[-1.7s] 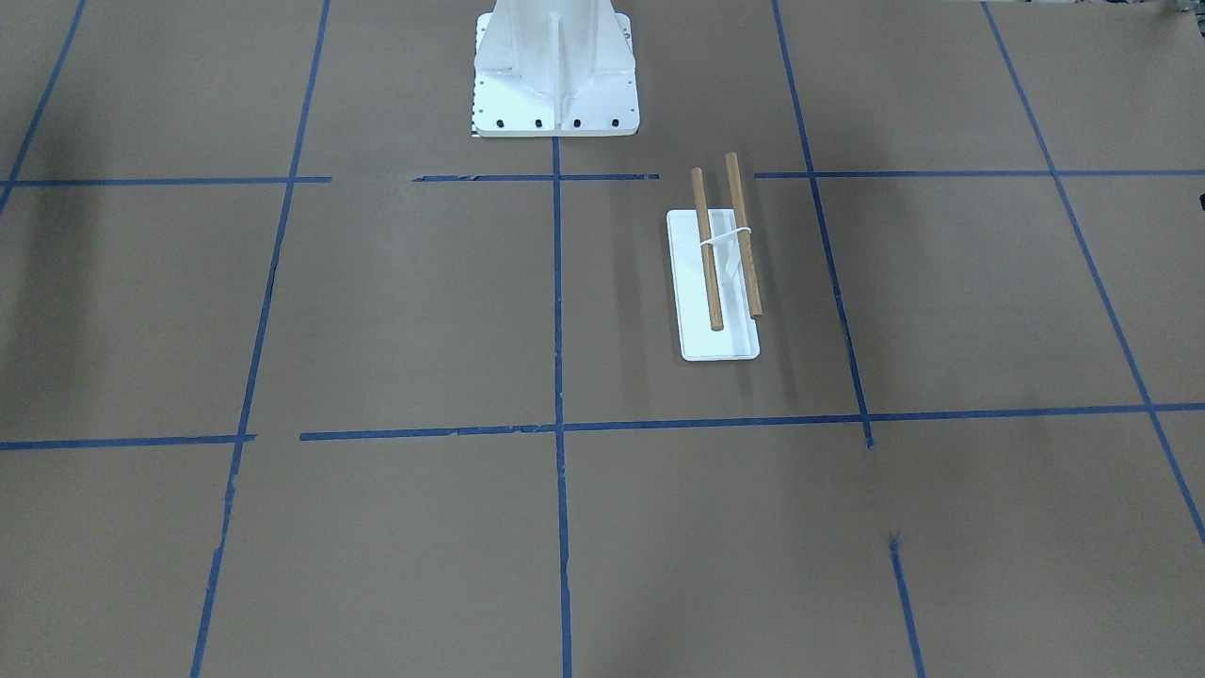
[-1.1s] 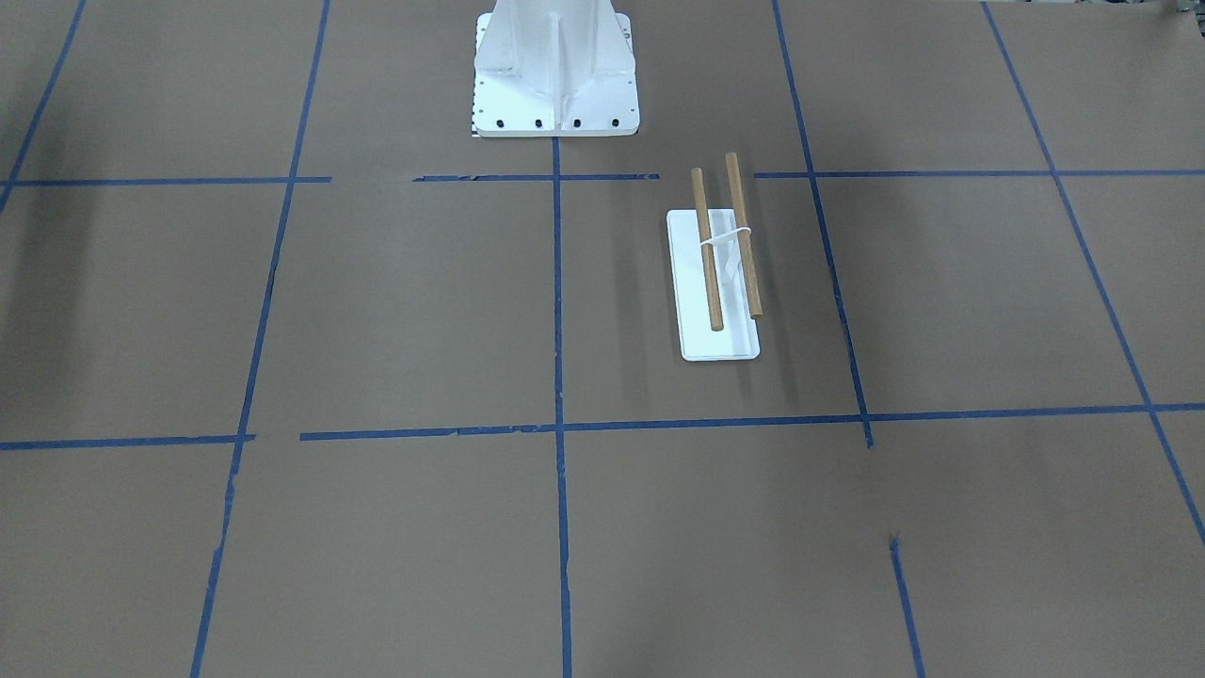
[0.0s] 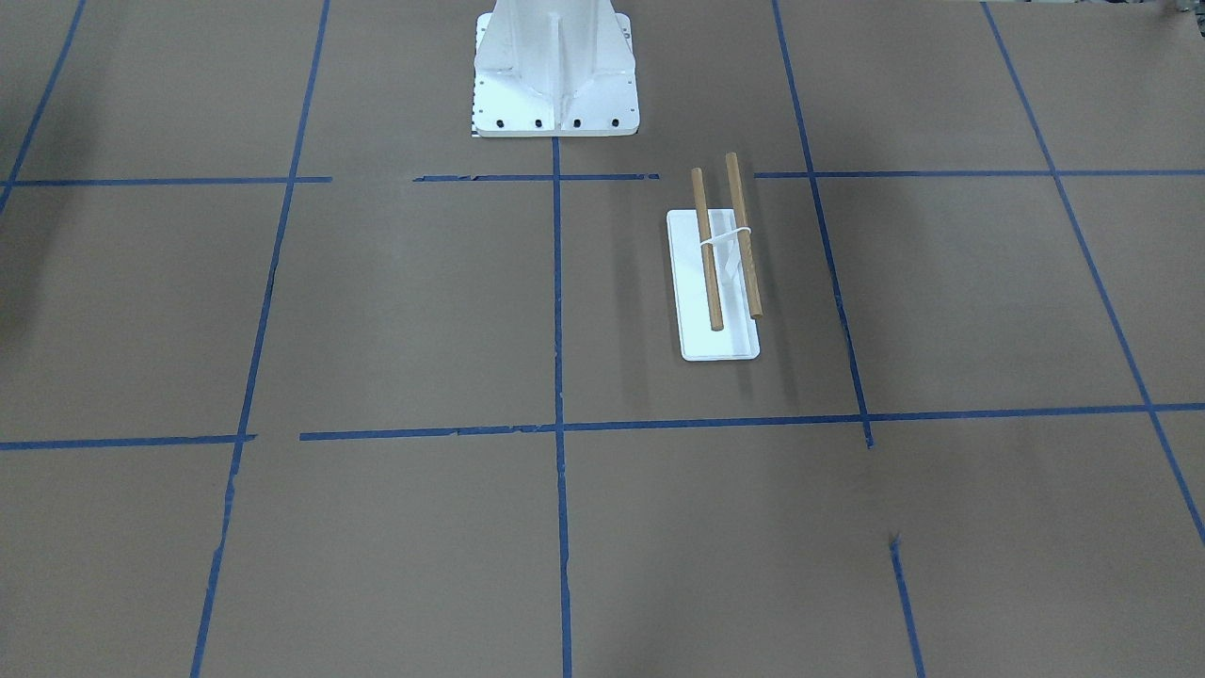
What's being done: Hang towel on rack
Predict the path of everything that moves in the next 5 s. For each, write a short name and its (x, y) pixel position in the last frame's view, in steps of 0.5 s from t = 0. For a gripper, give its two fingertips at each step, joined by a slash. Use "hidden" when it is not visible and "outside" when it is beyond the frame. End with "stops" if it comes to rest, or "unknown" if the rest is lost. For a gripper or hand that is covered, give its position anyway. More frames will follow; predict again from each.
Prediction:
purple towel: hidden hidden hidden hidden hidden hidden (299, 185) (410, 170) (498, 161) (522, 164) (538, 164)
robot's left gripper: outside outside/(1203, 214) outside/(1203, 214) outside/(1202, 214) outside/(1196, 212) outside/(1172, 205) (1115, 239)/(1062, 204) (942, 236)/(896, 210) (770, 228)/(720, 216) (646, 201)/(588, 213) (597, 201)/(537, 221)
robot's right gripper: outside outside outside outside outside outside (227, 66)/(226, 66) (429, 35)/(428, 35) (510, 34)/(509, 34) (535, 32)/(534, 33) (541, 31)/(541, 32)

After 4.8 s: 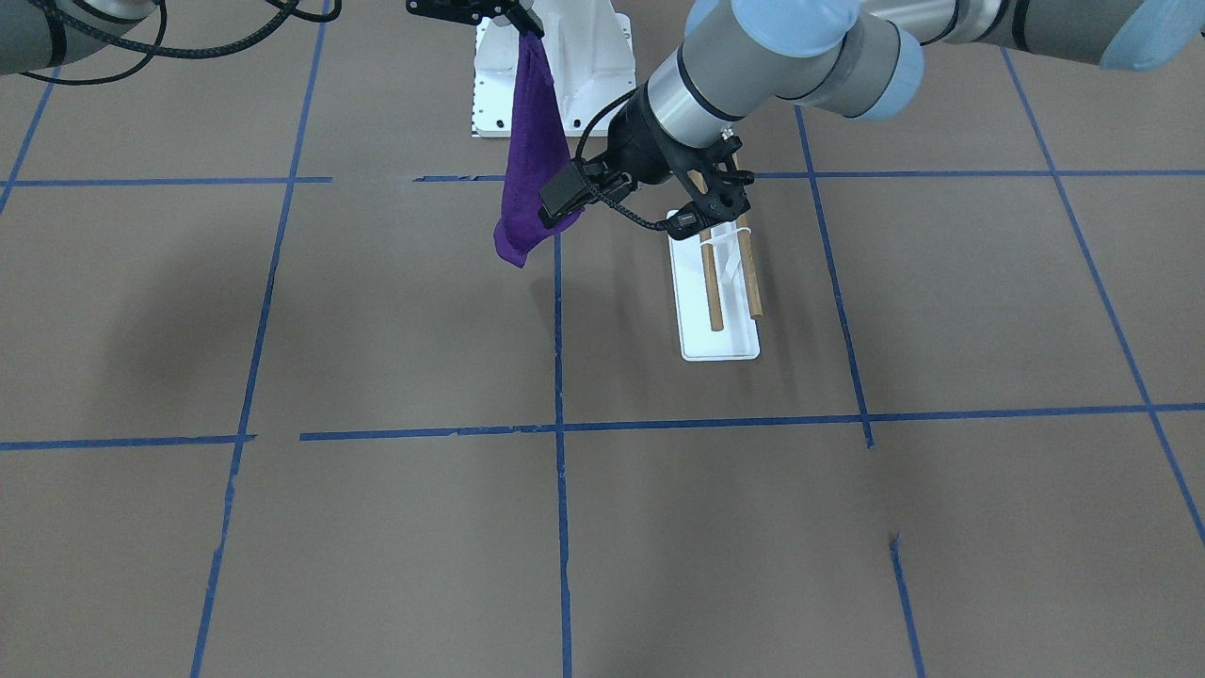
purple towel: (537, 166) (540, 162) (544, 158) (548, 155) (547, 180) (547, 207) (546, 234) (603, 244) (665, 254) (698, 257) (722, 258)
robot's left gripper: (603, 201)/(544, 219) (587, 198)/(527, 217) (567, 189)/(506, 206) (555, 194)/(495, 211) (527, 206)/(523, 207) (536, 196)/(535, 197) (541, 195)/(540, 195) (577, 191)/(576, 191) (679, 206)/(679, 207) (781, 226)/(781, 226) (818, 236)/(818, 236)
robot's right gripper: (541, 32)/(540, 33) (542, 27)/(541, 28) (545, 23)/(544, 23) (548, 18)/(547, 19) (547, 14)/(547, 14) (541, 9)/(540, 10) (535, 7)/(496, 44) outside/(409, 56) (379, 56)/(304, 102) (314, 109)/(238, 138) (290, 128)/(214, 151)

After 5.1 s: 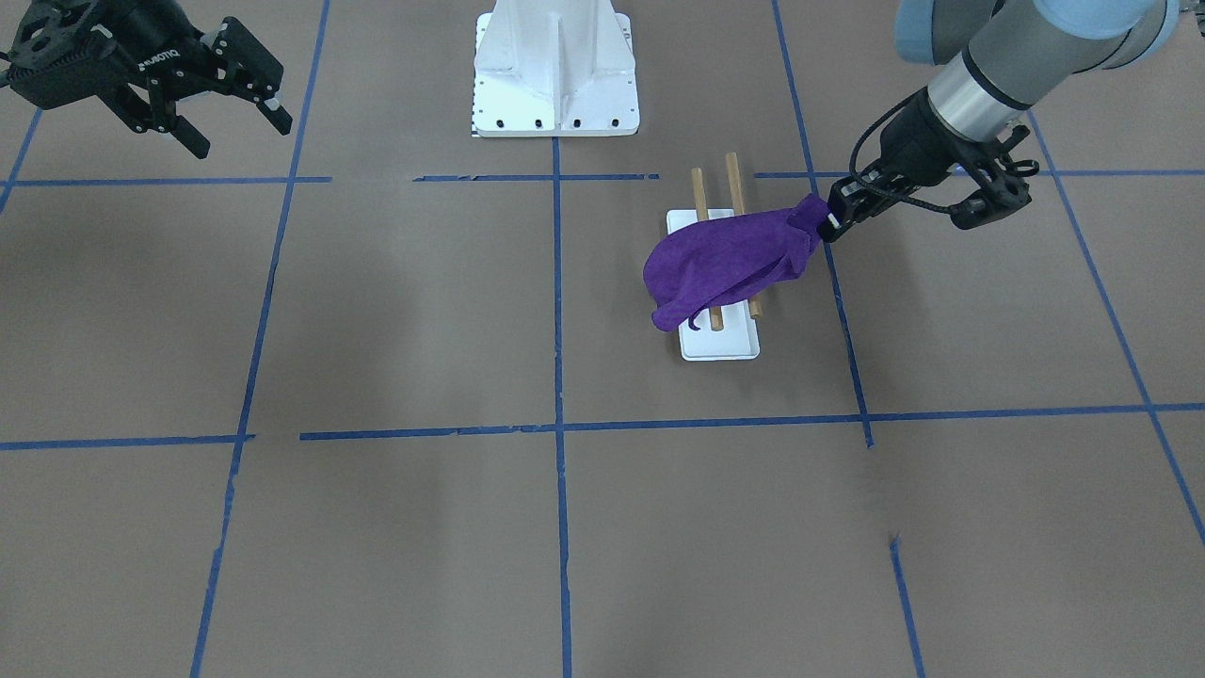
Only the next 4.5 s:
robot's left gripper: (822, 237)/(821, 238) (837, 265)/(835, 266) (879, 271)/(834, 284) (980, 278)/(916, 276) (1194, 292)/(1115, 276) outside outside outside stops
robot's right gripper: (288, 129)/(212, 152) (287, 130)/(211, 152) (268, 141)/(192, 160) (123, 203)/(41, 213) outside outside outside stops

